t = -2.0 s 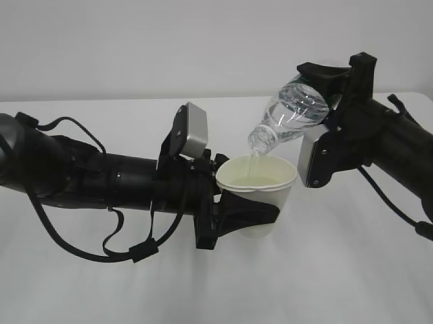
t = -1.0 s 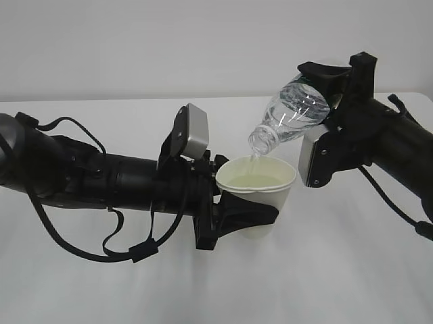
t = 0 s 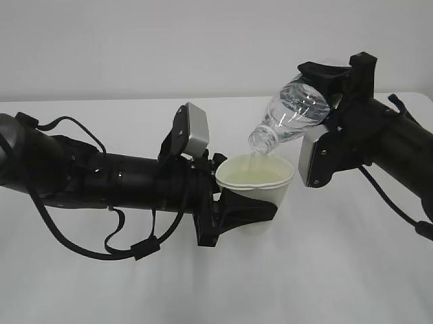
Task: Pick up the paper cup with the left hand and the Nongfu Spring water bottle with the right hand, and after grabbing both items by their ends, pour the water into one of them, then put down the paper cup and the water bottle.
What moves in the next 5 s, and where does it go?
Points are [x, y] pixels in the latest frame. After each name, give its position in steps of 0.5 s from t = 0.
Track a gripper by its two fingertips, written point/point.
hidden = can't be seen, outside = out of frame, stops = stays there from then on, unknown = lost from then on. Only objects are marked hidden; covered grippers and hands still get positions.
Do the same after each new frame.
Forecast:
white paper cup: [254, 192] [254, 192] [254, 192] [255, 191] [255, 191] [255, 189] [255, 188] [255, 187] [255, 186] [254, 183] [251, 177]
clear plastic water bottle: [302, 106] [302, 106] [302, 104] [303, 102] [304, 99] [308, 96] [315, 91] [322, 87] [332, 82] [344, 77] [354, 76]
robot's left gripper: [265, 187]/[273, 209] [265, 187]/[272, 209] [264, 187]/[272, 209] [264, 187]/[272, 209] [266, 185]/[274, 208] [266, 183]/[274, 205] [266, 182]/[274, 204] [266, 182]/[274, 203] [266, 180]/[274, 201] [266, 179]/[274, 200] [262, 172]/[272, 191]
robot's right gripper: [300, 96]/[304, 69] [300, 96]/[304, 69] [299, 96]/[305, 69] [297, 97]/[304, 69] [294, 98]/[305, 69] [294, 97]/[310, 68] [297, 94]/[317, 67] [297, 92]/[320, 68] [304, 102]/[328, 82] [316, 96]/[343, 81] [327, 95]/[355, 82]

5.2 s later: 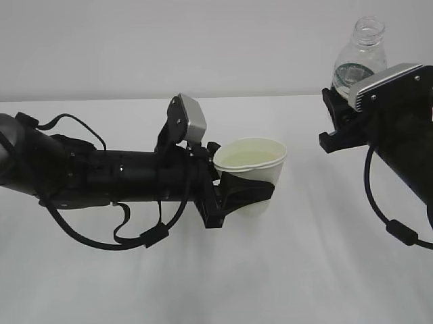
white paper cup: [250, 175] [231, 160] [206, 144] [183, 134] [160, 128] [140, 127] [127, 120] [119, 111] [114, 111] [99, 108] [83, 103]
clear plastic water bottle: [357, 76] [357, 75] [357, 75] [360, 74] [364, 73] stops
robot's left gripper: [260, 170]/[270, 188] [245, 157]/[258, 173] [214, 140]/[227, 153] [191, 129]/[203, 141] [169, 122]/[182, 132] [145, 125]/[158, 134] [131, 117]/[146, 126] [120, 108]/[136, 116] [117, 112]/[134, 117] [99, 102]/[118, 106] [81, 101]/[101, 103]

